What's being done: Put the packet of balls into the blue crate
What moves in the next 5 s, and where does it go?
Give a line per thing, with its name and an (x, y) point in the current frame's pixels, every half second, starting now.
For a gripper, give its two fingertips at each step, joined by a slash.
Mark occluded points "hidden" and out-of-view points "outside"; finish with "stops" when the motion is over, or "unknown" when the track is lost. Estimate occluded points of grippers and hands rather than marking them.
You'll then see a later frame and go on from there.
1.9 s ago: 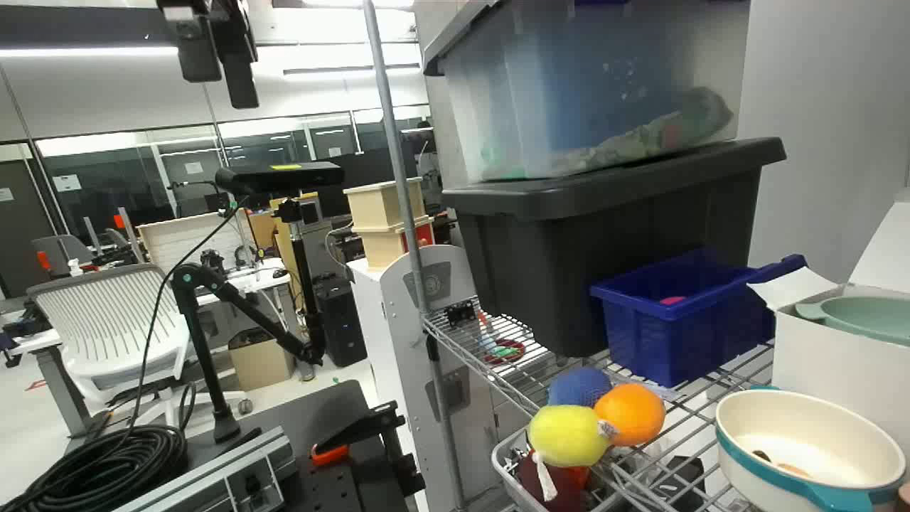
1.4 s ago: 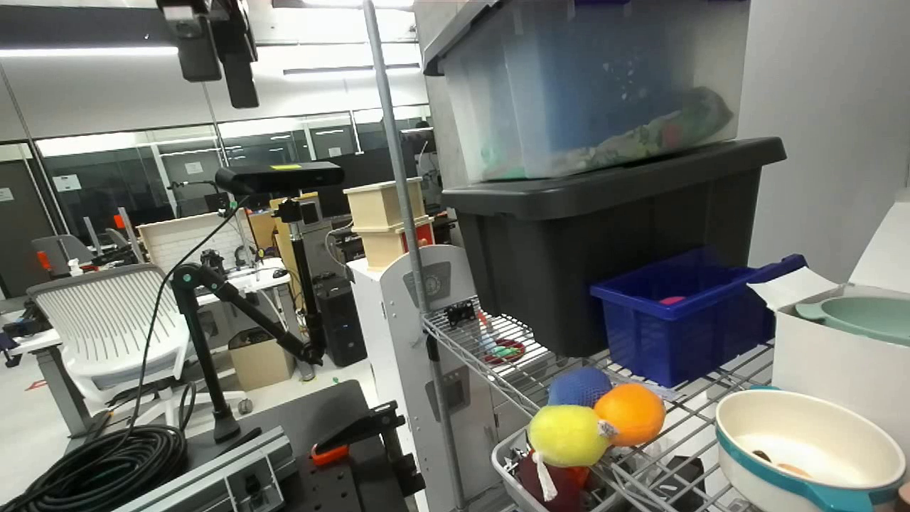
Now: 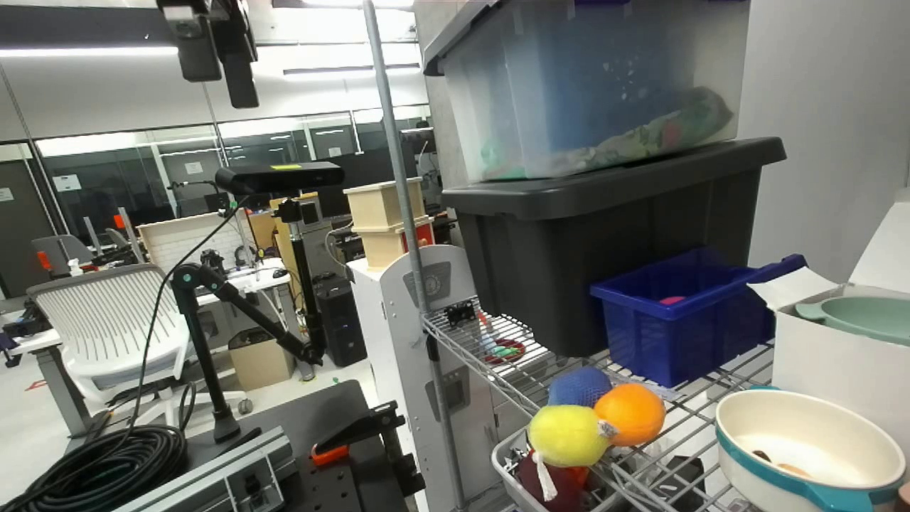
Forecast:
gripper: (202, 82)/(246, 107) (202, 82)/(246, 107) (202, 82)/(246, 107) (202, 82)/(246, 107) (202, 82)/(246, 107) (207, 83)/(250, 109) (365, 171)/(399, 183) (515, 270)/(516, 263) (646, 392)/(611, 350) (641, 413)/(601, 364) (643, 408)/(596, 363)

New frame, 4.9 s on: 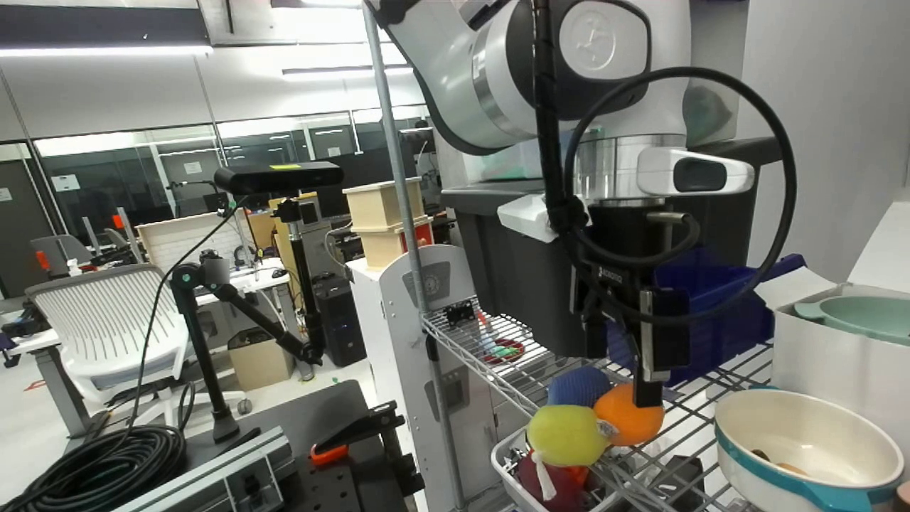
net packet of colored balls: (594, 414) (594, 414) (594, 414) (594, 414) (593, 413) (594, 411) (604, 404) (603, 365) (604, 320) (618, 277) (656, 254)
gripper: (648, 410)/(600, 363) (642, 408)/(594, 363) (637, 420)/(591, 374) (631, 436)/(592, 389) (626, 450)/(593, 403) (618, 448)/(600, 420) (623, 429)/(621, 427) (624, 384)/(624, 384) (617, 345)/(617, 345) (637, 287)/(637, 287) (674, 250)/(674, 250)

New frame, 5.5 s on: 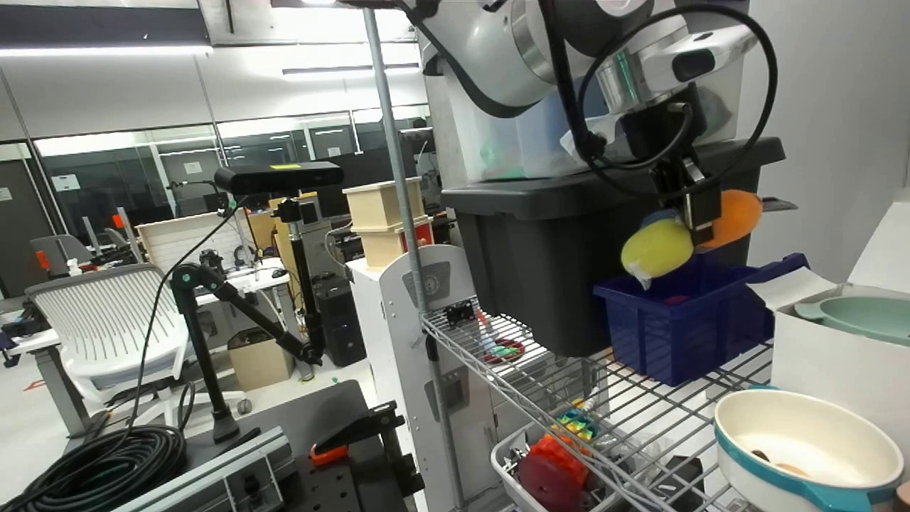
net packet of colored balls: (691, 232) (695, 256) (697, 271) stops
gripper: (712, 244)/(712, 244) (722, 259)/(710, 249) (735, 235)/(707, 217) (708, 231)/(679, 212) (617, 280)/(587, 257) (510, 283)/(483, 264) (497, 286)/(472, 267) stops

